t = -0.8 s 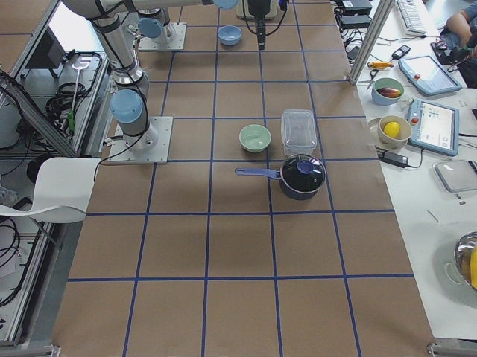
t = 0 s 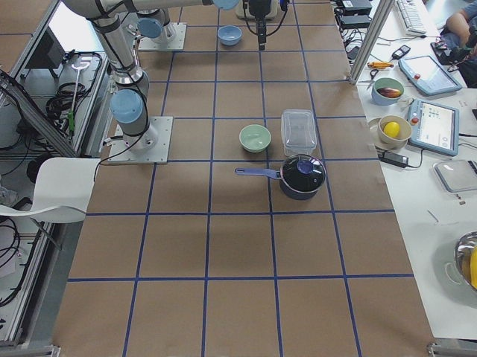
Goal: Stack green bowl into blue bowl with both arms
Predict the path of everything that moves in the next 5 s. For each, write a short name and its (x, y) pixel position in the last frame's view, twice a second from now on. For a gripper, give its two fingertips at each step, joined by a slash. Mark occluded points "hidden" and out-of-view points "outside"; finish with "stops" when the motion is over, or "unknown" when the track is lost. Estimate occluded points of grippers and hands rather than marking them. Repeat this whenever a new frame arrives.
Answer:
blue bowl: (230, 35) (230, 35) (230, 35) (232, 38) (235, 42) (238, 46) (242, 56) (245, 67) (247, 72) stops
green bowl: (255, 138) (255, 138) (255, 138) (255, 138) (255, 138) (255, 138) (255, 138) (255, 138) (255, 138) (254, 138) (253, 116)
left gripper: outside (233, 33)/(233, 29) (229, 42)/(229, 38) (232, 47)/(232, 43) (236, 50)/(237, 47) (241, 53)/(242, 51) (246, 62)/(247, 60) (250, 73)/(252, 70) (253, 79)/(254, 75) outside outside
right gripper: (262, 51)/(262, 45) (262, 51)/(262, 45) (262, 51)/(262, 45) (262, 58)/(263, 51) (263, 66)/(265, 59) (264, 74)/(266, 67) (262, 102)/(265, 95) (259, 138)/(262, 131) (257, 155)/(260, 150) (257, 153)/(259, 150) (256, 130)/(257, 127)

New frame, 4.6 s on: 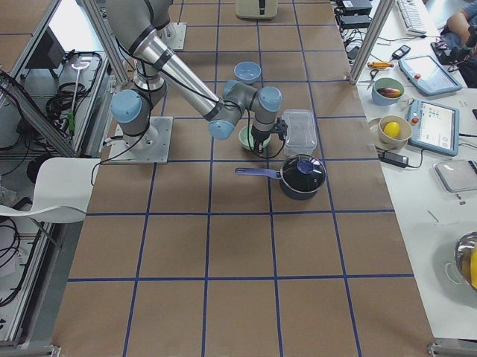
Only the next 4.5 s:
green bowl: (254, 138) (252, 112) (251, 85) (249, 58) (248, 62) (247, 68) stops
right gripper: (257, 152)/(259, 150) (255, 125)/(257, 122) (253, 97)/(255, 95) (251, 70)/(253, 68) (253, 72)/(254, 69) (256, 76)/(256, 73) (260, 73)/(261, 69) (265, 62)/(268, 56) (263, 60)/(265, 53) (258, 60)/(260, 53)

